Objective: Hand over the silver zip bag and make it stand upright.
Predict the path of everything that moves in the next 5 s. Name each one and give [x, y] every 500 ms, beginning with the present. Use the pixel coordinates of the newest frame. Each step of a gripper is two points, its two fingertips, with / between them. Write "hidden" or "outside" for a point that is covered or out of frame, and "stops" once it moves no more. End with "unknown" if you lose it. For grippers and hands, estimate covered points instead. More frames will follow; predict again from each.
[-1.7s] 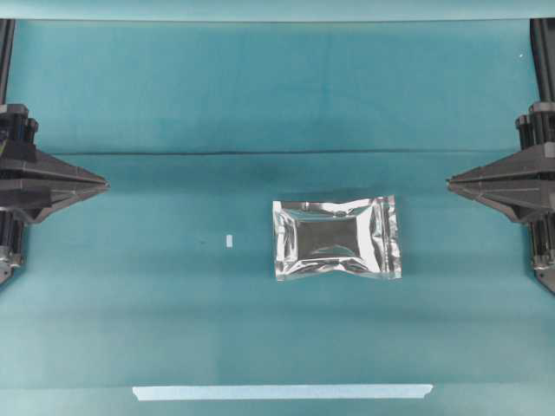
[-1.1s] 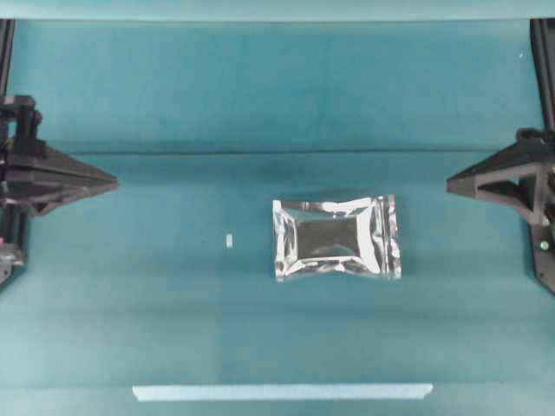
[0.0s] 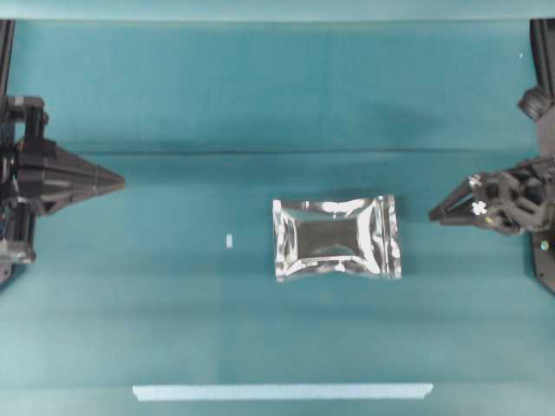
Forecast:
silver zip bag: [336, 238] [336, 238] [336, 238] [336, 238] [336, 238] [336, 239] [335, 241] [335, 242] [337, 241] [341, 227] [342, 225]
robot's left gripper: [126, 180]/[126, 180] [127, 181]/[127, 181] [130, 176]/[130, 176] [130, 178]/[130, 178] [130, 178]/[130, 178] [130, 178]/[130, 178] [130, 178]/[130, 178] [130, 181]/[130, 181] [131, 183]/[131, 183] [130, 178]/[130, 178] [140, 180]/[140, 180]
robot's right gripper: [427, 212]/[447, 219] [424, 215]/[455, 224] [401, 223]/[434, 226] [373, 231]/[407, 230] [356, 233]/[391, 231] [358, 231]/[387, 229] [373, 232]/[378, 232] [375, 234]/[379, 234] [376, 237]/[380, 235] [367, 205]/[371, 202] [362, 210]/[365, 206]

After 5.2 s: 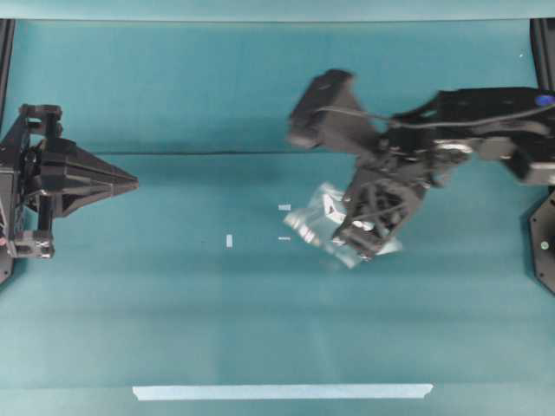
silver zip bag: [342, 225] [320, 228] [309, 227] [305, 222] [297, 223] [294, 222] stops
robot's left gripper: [140, 179]/[140, 179] [143, 158]/[142, 211] [150, 166]/[151, 224] [156, 172]/[158, 229] [155, 173]/[157, 229] [155, 173]/[157, 230] [164, 174]/[166, 229] [204, 176]/[208, 230] [237, 187]/[243, 238] [257, 195]/[264, 243] [280, 202]/[289, 248]
robot's right gripper: [353, 213]/[356, 207] [320, 205]/[321, 199] [308, 209]/[308, 202] [302, 207]/[302, 200] [295, 207]/[295, 200] [290, 207]/[290, 201] [284, 207]/[284, 201] [282, 210]/[281, 204] [281, 214]/[280, 207] stops

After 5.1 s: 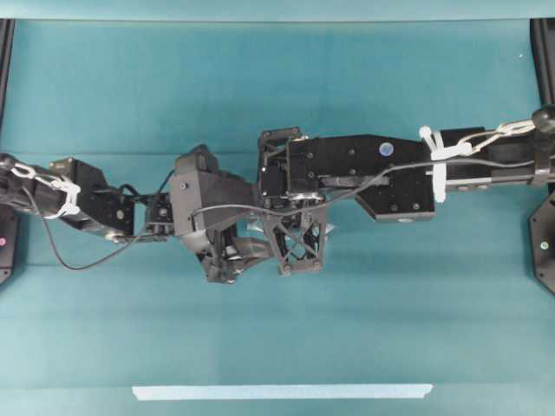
robot's left gripper: [284, 202]/[293, 248] [284, 213]/[289, 234] [282, 215]/[286, 234] [284, 218]/[287, 237] [283, 220]/[286, 235] [282, 220]/[284, 236] [282, 221]/[283, 236] [281, 223]/[282, 238] [281, 224]/[282, 240] stops
robot's right gripper: [281, 215]/[280, 209] [282, 218]/[281, 212] [280, 217]/[279, 211] [280, 218]/[279, 211] [293, 245]/[284, 187] [292, 243]/[285, 183] [302, 225]/[306, 163] [320, 226]/[333, 166] [337, 230]/[351, 172] [357, 229]/[370, 172] [365, 228]/[378, 172]

